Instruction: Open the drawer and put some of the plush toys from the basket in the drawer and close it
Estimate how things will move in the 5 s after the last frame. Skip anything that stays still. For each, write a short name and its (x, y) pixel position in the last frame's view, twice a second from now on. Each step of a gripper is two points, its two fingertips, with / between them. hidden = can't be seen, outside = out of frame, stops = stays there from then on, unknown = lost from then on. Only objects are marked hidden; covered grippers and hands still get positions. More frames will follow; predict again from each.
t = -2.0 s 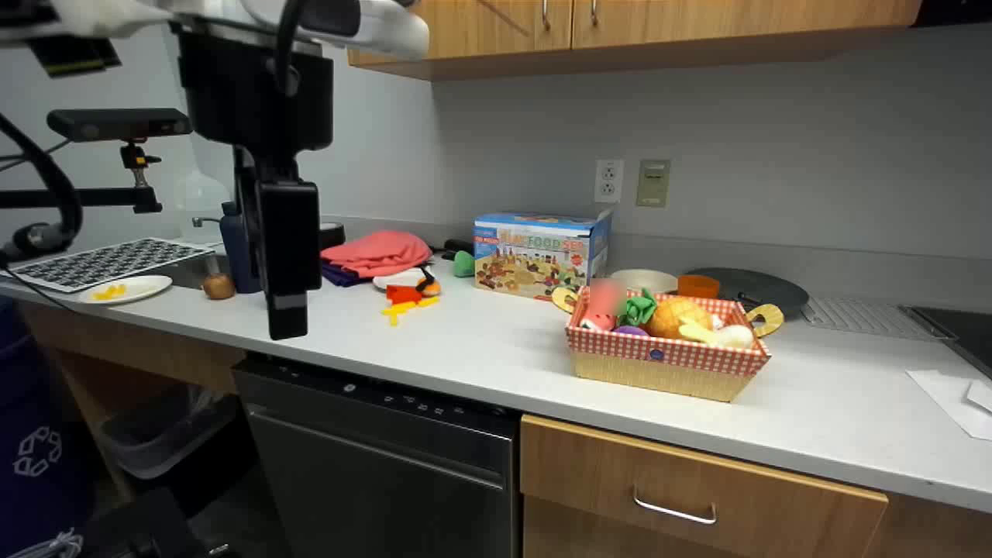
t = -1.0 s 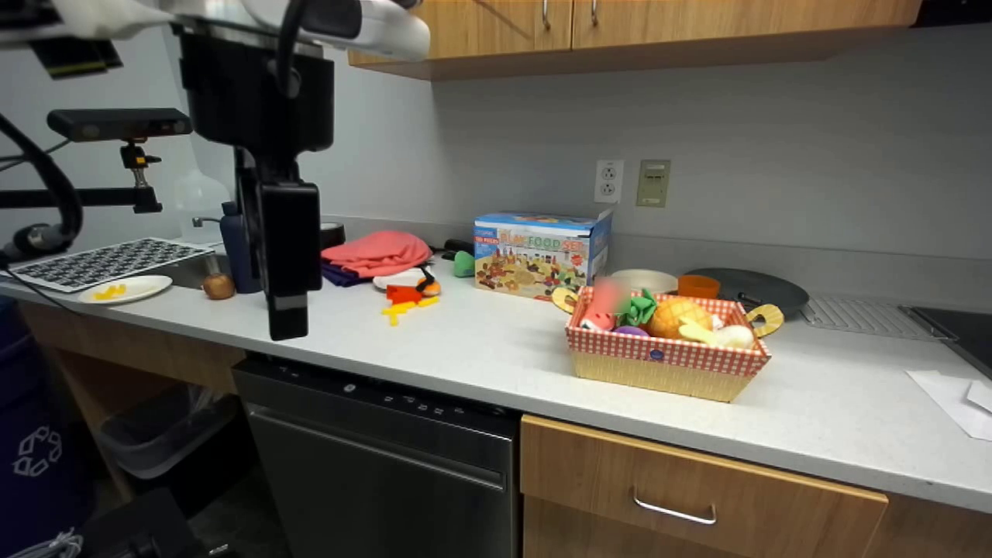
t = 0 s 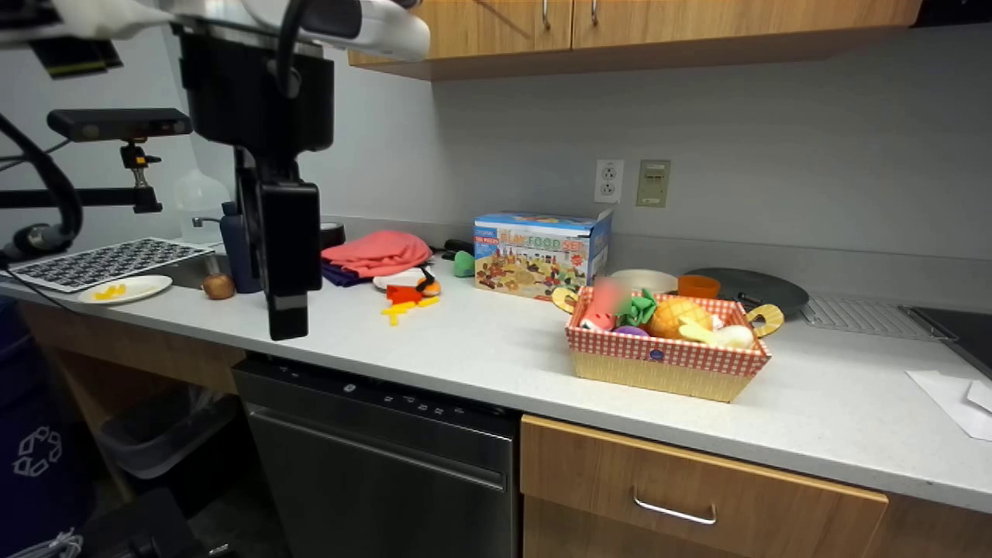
gripper: (292, 334)/(271, 279) (292, 334)/(271, 279) (291, 336)/(271, 281) (281, 337)/(275, 279) (281, 338)/(275, 280) (371, 303)/(349, 256) (481, 378)/(452, 322) (493, 405)/(464, 344) (552, 394)/(519, 338) (622, 440)/(590, 379) (662, 498)/(630, 425)

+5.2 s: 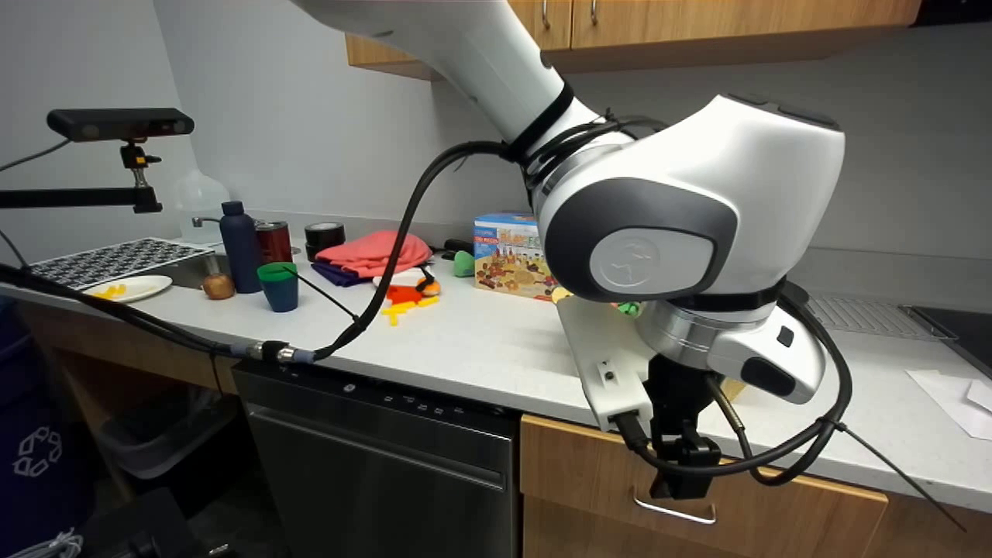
gripper: (661, 495)/(629, 423) (658, 504)/(627, 431) outside/(639, 489) outside/(652, 492) outside/(674, 498) outside/(687, 518) outside/(681, 516) outside/(679, 517) outside/(698, 524) outside/(702, 537) outside

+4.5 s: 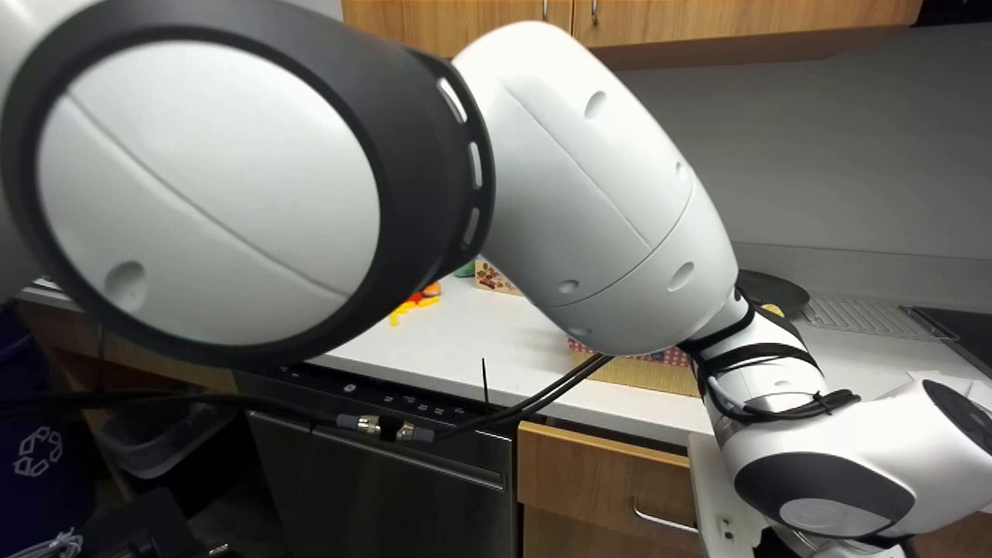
wooden drawer with metal handle: (688, 499) (681, 506) stops
gripper: outside/(702, 539) outside outside outside outside outside outside outside outside outside outside

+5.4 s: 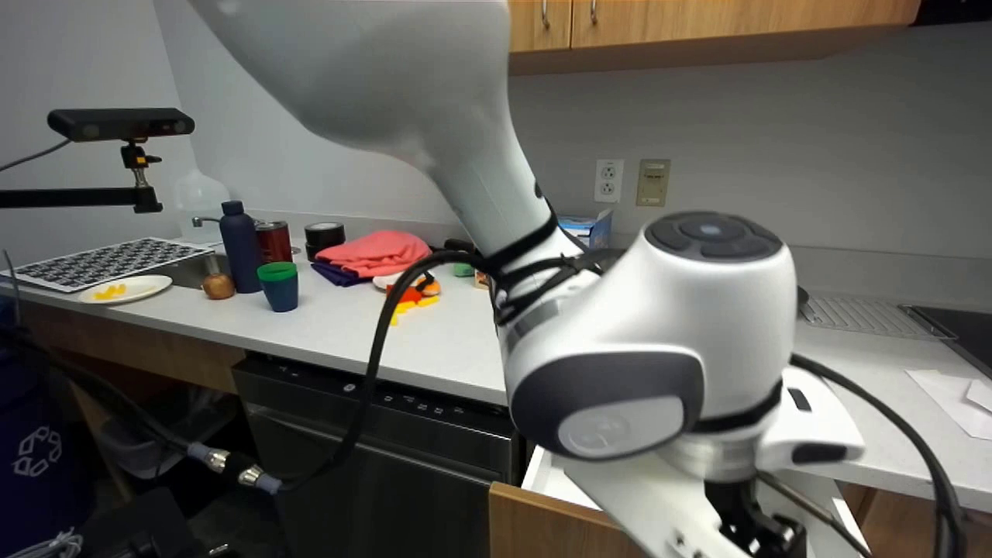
gripper: outside/(669, 513) (690, 425)/(616, 398) (686, 492)/(615, 465) (718, 530)/(648, 503) outside/(702, 545) outside outside outside outside (826, 553)/(737, 541) (815, 495)/(720, 484)

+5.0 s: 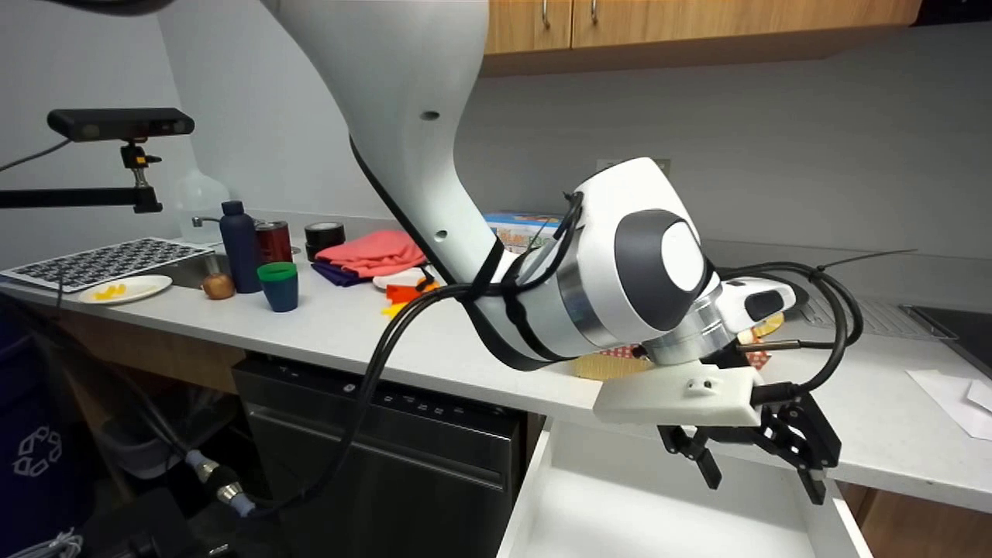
gripper: (815, 495)/(720, 484) (785, 476)/(692, 466) (796, 385)/(704, 389) (722, 268)/(650, 286) (683, 256)/(622, 270) (699, 256)/(637, 270) (667, 279)/(610, 281) (684, 294)/(627, 290) (689, 319)/(634, 312) (714, 301)/(657, 298) (695, 325)/(642, 318)

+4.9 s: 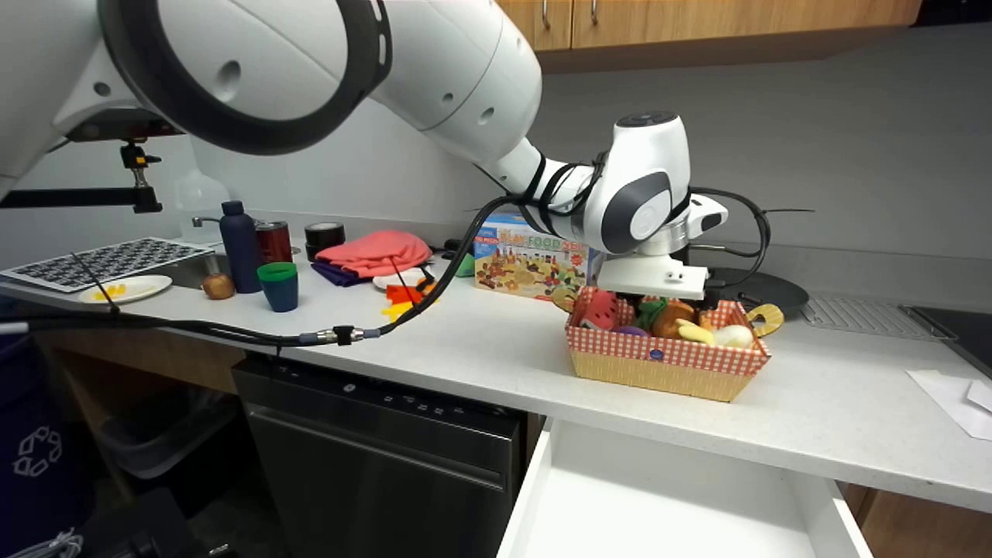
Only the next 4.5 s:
plush pineapple: (673, 319) (675, 319) (682, 313) (704, 273) (688, 309) (664, 365) (639, 420) (659, 535) (674, 543) (691, 550)
gripper: (695, 323)/(642, 316) (687, 324)/(657, 321) (681, 310)/(672, 309) (701, 249)/(690, 250) (686, 333)/(674, 331) (673, 383)/(660, 380) (642, 399)/(629, 394) (682, 402)/(626, 387) (718, 361)/(643, 349) (730, 328)/(662, 322)

